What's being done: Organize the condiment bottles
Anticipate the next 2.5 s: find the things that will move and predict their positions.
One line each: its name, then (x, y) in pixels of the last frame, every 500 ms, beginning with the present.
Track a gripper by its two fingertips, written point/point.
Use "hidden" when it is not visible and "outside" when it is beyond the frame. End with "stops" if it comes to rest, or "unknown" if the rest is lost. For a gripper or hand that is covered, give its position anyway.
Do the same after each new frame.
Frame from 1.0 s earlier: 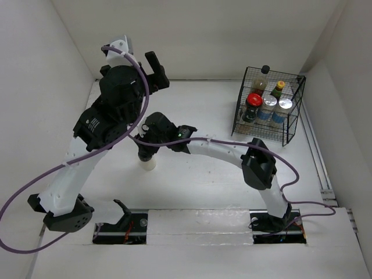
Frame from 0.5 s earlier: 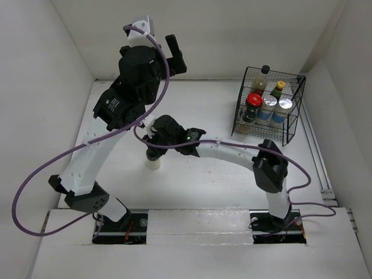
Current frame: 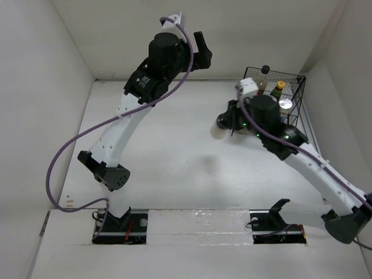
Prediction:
white bottle with black cap: (220, 127) (275, 116) (276, 119) (270, 128) stops
robot's left gripper: (186, 55)/(210, 53) (173, 94)/(196, 92) (170, 100)/(193, 99) (169, 102)/(191, 101) (166, 97)/(189, 95) (150, 86)/(175, 82)
robot's right gripper: (223, 114)/(229, 112) (280, 99)/(286, 99) (280, 102)/(286, 102) (271, 114)/(281, 115) (270, 91)/(293, 94) (226, 112)/(245, 102)

